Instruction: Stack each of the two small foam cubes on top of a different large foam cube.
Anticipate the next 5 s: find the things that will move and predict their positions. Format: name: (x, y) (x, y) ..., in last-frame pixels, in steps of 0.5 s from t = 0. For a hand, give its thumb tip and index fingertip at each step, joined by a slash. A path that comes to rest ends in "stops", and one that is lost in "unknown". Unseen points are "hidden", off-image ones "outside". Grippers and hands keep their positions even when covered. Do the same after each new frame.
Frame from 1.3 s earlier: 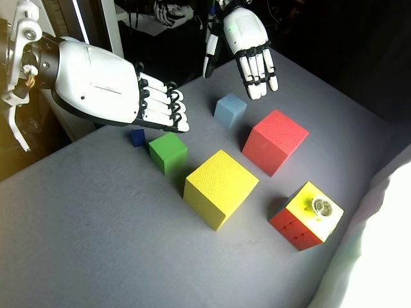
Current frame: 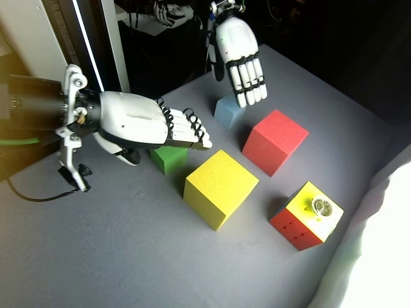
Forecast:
small green foam cube: (168, 153) (168, 153) (168, 153) (168, 153) (168, 154) (167, 154) (170, 147) (176, 133) (182, 119) (198, 123) (220, 137)
small light blue foam cube: (230, 110) (230, 110) (230, 110) (230, 110) (230, 110) (229, 109) (231, 105) (234, 99) (238, 93) (242, 90) (258, 96)
left robot hand: (137, 162)/(209, 146) (141, 160)/(202, 140) (147, 166)/(210, 149) (149, 168)/(211, 152) (151, 167)/(204, 157) (151, 164)/(192, 164) (155, 155)/(189, 158) (160, 141)/(192, 144) (166, 127)/(196, 130) (180, 132)/(213, 134) (202, 146)/(236, 154)
right robot hand: (219, 80)/(242, 106) (213, 88)/(236, 115) (216, 92)/(240, 120) (215, 97)/(239, 124) (216, 99)/(237, 125) (217, 100)/(235, 123) (219, 96)/(236, 119) (222, 88)/(240, 113) (225, 80)/(245, 107) (229, 78)/(250, 107) (244, 85)/(268, 111)

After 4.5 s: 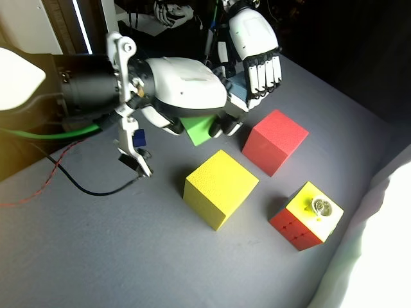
small green foam cube: (198, 123) (220, 137) (241, 152) (238, 161) (231, 167) (229, 169) (230, 169) (231, 167) stops
small light blue foam cube: (242, 90) (258, 96) (274, 103) (280, 110) (283, 115) (284, 118) (284, 118) (282, 122) stops
left robot hand: (180, 132)/(213, 134) (202, 146)/(236, 154) (224, 160)/(259, 173) (219, 169)/(254, 181) (212, 175)/(245, 185) (211, 176)/(244, 188) (211, 176)/(249, 187) (208, 174)/(270, 189) (204, 169)/(288, 185) (203, 162)/(302, 177) (209, 155)/(324, 164)
right robot hand: (229, 78)/(250, 107) (244, 85)/(268, 111) (259, 92)/(286, 115) (266, 99)/(290, 125) (270, 104)/(292, 133) (272, 106)/(294, 135) (272, 106)/(295, 135) (258, 115)/(303, 140) (247, 115)/(305, 140) (237, 110)/(303, 139) (224, 96)/(288, 127)

